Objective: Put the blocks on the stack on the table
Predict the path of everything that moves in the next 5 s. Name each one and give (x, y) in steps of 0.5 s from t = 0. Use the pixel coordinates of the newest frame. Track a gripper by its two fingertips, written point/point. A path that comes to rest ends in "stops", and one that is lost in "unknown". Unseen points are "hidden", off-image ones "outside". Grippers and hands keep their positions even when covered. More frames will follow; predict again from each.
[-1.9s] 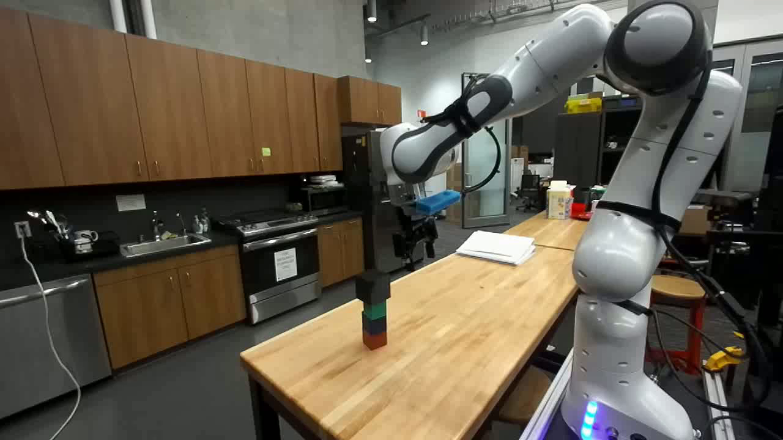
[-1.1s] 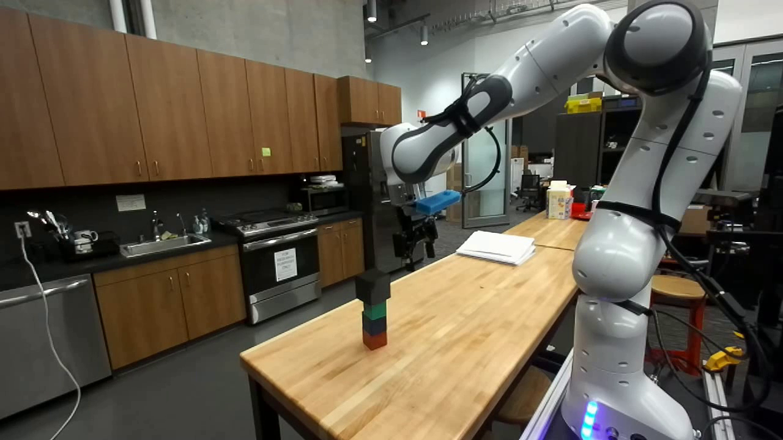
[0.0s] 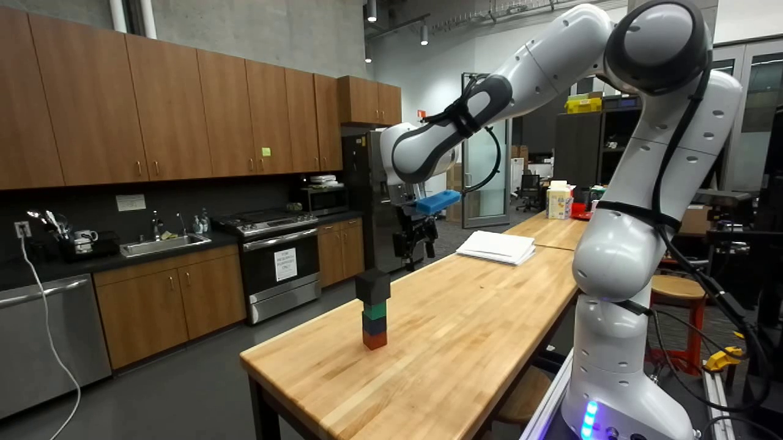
gripper: (431, 259)/(412, 271) (431, 259)/(412, 271) (431, 259)/(412, 271) (431, 259)/(412, 271) (431, 259)/(412, 271) (431, 259)/(412, 271) (429, 259)/(410, 271) (423, 258)/(404, 270) (410, 260)/(389, 271) (396, 264)/(374, 273) (386, 269)/(365, 279)

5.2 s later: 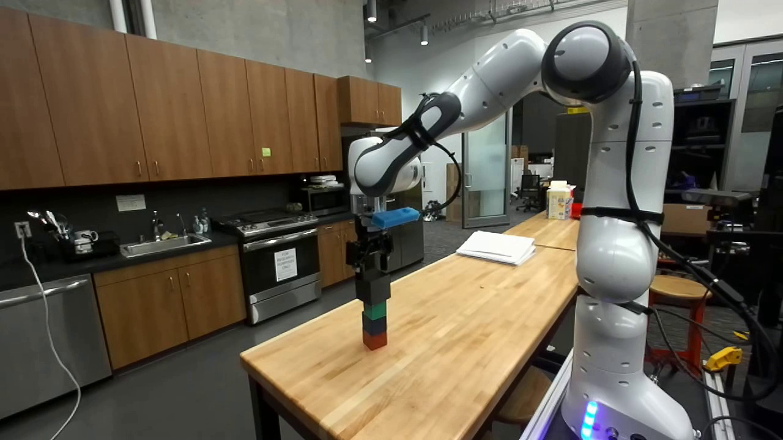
black block: (373, 287) (373, 288) (372, 288) (374, 288) (378, 287) (389, 282) (401, 284) (408, 289) (414, 294) (413, 302) (408, 305)
gripper: (383, 271)/(361, 280) (380, 275)/(356, 284) (380, 279)/(361, 286) (380, 279)/(361, 286) (385, 278)/(367, 285) (396, 273)/(378, 280) (409, 275)/(391, 281) (418, 279)/(400, 285) (422, 287)/(405, 292) (421, 295)/(403, 301) (416, 298)/(398, 304)

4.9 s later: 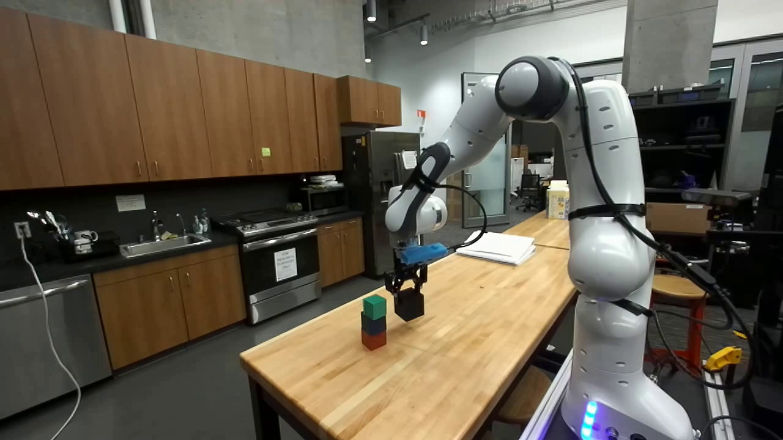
gripper: (417, 298)/(399, 303) (415, 299)/(397, 305) (414, 300)/(397, 306) (414, 305)/(396, 310) (414, 300)/(392, 307) (410, 286)/(386, 292) (409, 275)/(384, 279) (404, 279)/(376, 280) (395, 285)/(368, 289) (393, 289)/(370, 298) (393, 296)/(371, 307)

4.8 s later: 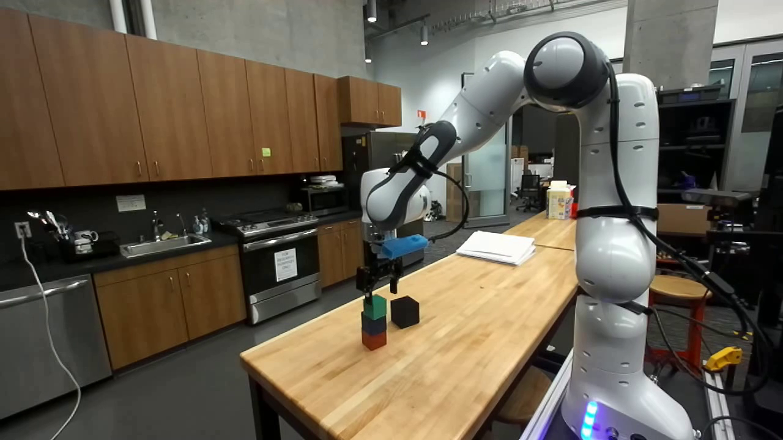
green block: (374, 307) (376, 307) (377, 312) (379, 318) (380, 324) (389, 322) (384, 316) (370, 314) (366, 311) (369, 316) (370, 317)
dark blue block: (373, 323) (373, 323) (373, 323) (373, 323) (373, 323) (373, 323) (370, 322) (356, 326) (340, 325) stops
gripper: (393, 293)/(370, 304) (390, 304)/(375, 313) (387, 308)/(376, 315) (387, 312)/(376, 320) (391, 325)/(381, 335) (400, 323)/(389, 332) (395, 318)/(384, 326) (382, 315)/(370, 322) (378, 312)/(366, 319) (382, 316)/(369, 323) (381, 321)/(367, 326)

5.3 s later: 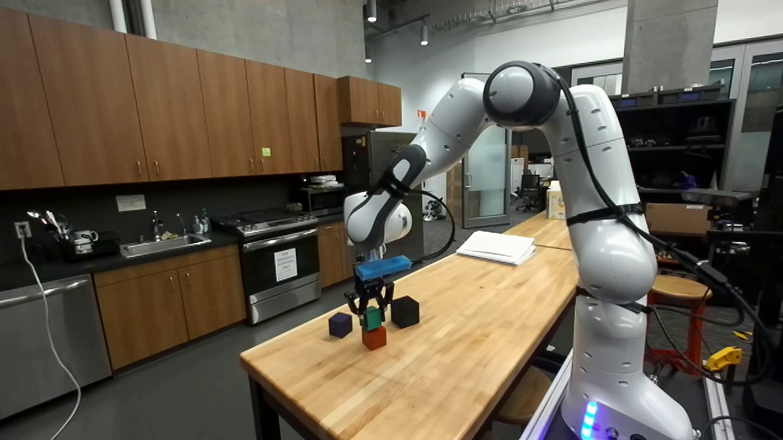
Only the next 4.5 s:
gripper: (382, 320)/(367, 326) (384, 320)/(369, 325) (388, 318)/(365, 326) (389, 313)/(361, 322) (390, 300)/(363, 310) (396, 289)/(371, 300) (408, 277)/(386, 291) (419, 269)/(400, 283) (426, 265)/(409, 280) (431, 262)/(416, 277)

